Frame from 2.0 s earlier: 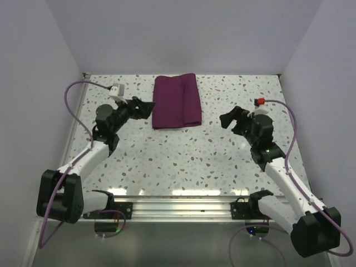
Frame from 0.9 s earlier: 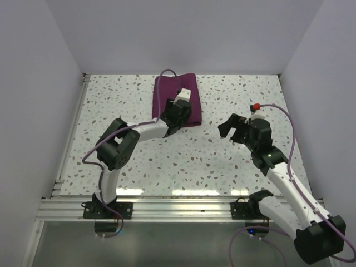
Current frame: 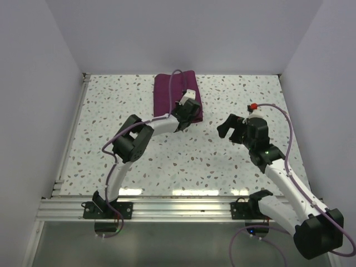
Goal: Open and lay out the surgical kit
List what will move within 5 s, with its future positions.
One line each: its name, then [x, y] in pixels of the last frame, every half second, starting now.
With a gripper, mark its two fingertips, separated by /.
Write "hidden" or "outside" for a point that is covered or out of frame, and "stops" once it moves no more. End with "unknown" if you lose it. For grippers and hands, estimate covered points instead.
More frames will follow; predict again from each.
purple cloth wrap: [177, 98] [177, 100] [171, 103] [168, 104] [168, 104] [168, 104] [167, 104] [165, 104] [159, 102] stops
robot's left gripper: [178, 113]/[179, 113] [170, 105]/[171, 105] [125, 116]/[141, 110] [118, 123]/[134, 115] [136, 108]/[152, 107] [148, 103]/[164, 104] [152, 103]/[157, 104] [147, 92]/[151, 92] [109, 91]/[125, 86] [106, 97]/[123, 90] [107, 102]/[123, 95]
robot's right gripper: [218, 128]/[234, 132] [218, 129]/[233, 133] [209, 122]/[225, 126] [177, 111]/[194, 112] [174, 114]/[191, 113] [174, 114]/[191, 113] [176, 114]/[193, 114] [175, 115]/[192, 115] [172, 112]/[188, 112] [166, 114]/[182, 112] [171, 118]/[178, 117]

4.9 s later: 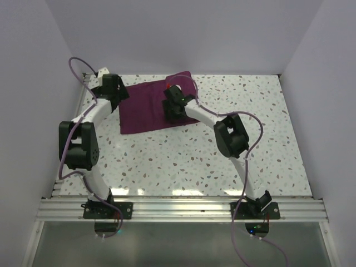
purple cloth wrap: [160, 103] [159, 103] [171, 102] [176, 103] stops
robot's left gripper: [106, 102]/[122, 94] [108, 100]/[124, 93] [109, 100]/[125, 93] [117, 101]/[133, 96] [119, 100]/[135, 95] [127, 101]/[143, 97] [131, 109]/[147, 105] stops
robot's right gripper: [169, 119]/[181, 117] [174, 117]/[174, 117] [215, 94]/[215, 94] [221, 108]/[235, 118] [224, 85]/[240, 94] [220, 84]/[230, 89] [223, 83]/[230, 86] [224, 83]/[228, 85] [225, 86]/[225, 86] [216, 88]/[216, 88] [216, 78]/[216, 78]

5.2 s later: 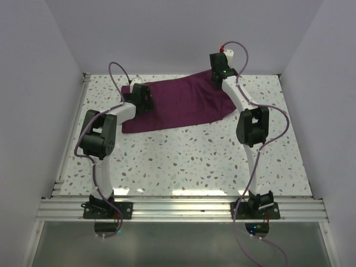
purple cloth wrap: [177, 103] [179, 104] [179, 105] [178, 105] [174, 106] [171, 107] [171, 107] [171, 107] [171, 107] [171, 107] [175, 106]
robot's left gripper: [133, 108]/[148, 105] [135, 107]/[151, 104] [136, 108]/[152, 106] [137, 108]/[153, 106] [138, 111]/[154, 108] stops
robot's right gripper: [221, 79]/[221, 79] [225, 89]/[225, 89] [222, 94]/[224, 94] [222, 92]/[222, 92] [208, 97]/[208, 97] [187, 119]/[202, 113] [200, 104]/[217, 101] [200, 102]/[215, 103] [195, 101]/[209, 102] [201, 103]/[202, 103] [207, 95]/[208, 95]

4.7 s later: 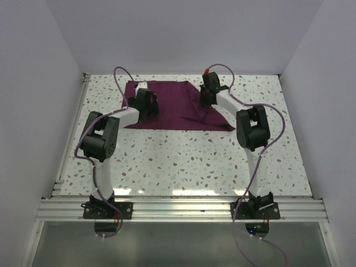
purple cloth wrap: [171, 107] [177, 105] [179, 106] [179, 106] [179, 106] [179, 108] [179, 111] [179, 111] [179, 111] [179, 111] [176, 117]
robot's left gripper: [140, 112]/[155, 109] [140, 112]/[155, 109] [141, 112]/[156, 109] [141, 112]/[156, 109] [129, 109]/[146, 104] [128, 112]/[145, 107] [128, 112]/[145, 107] [129, 114]/[145, 109] [129, 114]/[145, 109] [129, 114]/[146, 109] [129, 104]/[147, 98]
robot's right gripper: [202, 103]/[202, 103] [213, 84]/[214, 84] [231, 83]/[246, 87] [196, 92]/[214, 92] [184, 110]/[200, 106] [180, 117]/[196, 113] [176, 122]/[193, 116] [177, 126]/[192, 121] [185, 124]/[190, 122] [190, 122]/[190, 122] [191, 120]/[191, 120]

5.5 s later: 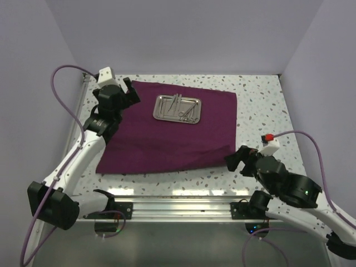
purple cloth wrap: [171, 129] [172, 135] [172, 138] [172, 138] [172, 138] [172, 138] [174, 136] [175, 133] [174, 131] [173, 129] [172, 128]
steel tray with surgical instruments: [177, 109] [177, 109] [177, 109] [177, 109] [177, 109] [177, 109] [177, 108] [177, 107] [176, 104] [175, 102] [174, 100]
robot's left gripper: [115, 97]/[135, 90] [113, 118]/[132, 111] [113, 97]/[131, 92] [124, 98]/[138, 94] [122, 96]/[135, 92] [123, 96]/[135, 91] [131, 95]/[131, 95] [129, 95]/[129, 95] [126, 93]/[126, 93] [125, 90]/[125, 90] [107, 96]/[119, 87]
robot's right gripper: [224, 157]/[241, 160] [218, 152]/[237, 155] [220, 110]/[237, 117] [222, 106]/[237, 112] [221, 105]/[235, 110] [229, 104]/[243, 111] [228, 100]/[228, 100] [225, 93]/[225, 93] [229, 95]/[229, 95] [228, 92]/[228, 92] [225, 87]/[231, 92]

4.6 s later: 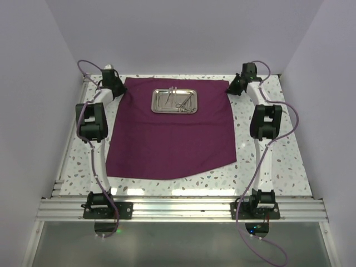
robot's left gripper: [125, 90]/[125, 90] [99, 98]/[112, 87] [117, 94]/[126, 89] [145, 115]/[154, 112] [145, 116]/[153, 114] [144, 118]/[153, 116] [144, 119]/[153, 117] [145, 120]/[153, 118] [146, 121]/[154, 119] [146, 121]/[154, 119] [147, 100]/[158, 97]
robot's right gripper: [227, 91]/[227, 91] [228, 83]/[240, 92] [215, 106]/[215, 106] [205, 153]/[205, 153] [212, 159]/[212, 159] [202, 147]/[219, 148] [209, 157]/[224, 156] [216, 157]/[216, 157] [221, 164]/[223, 164] [214, 174]/[230, 176] [180, 133]/[198, 131]

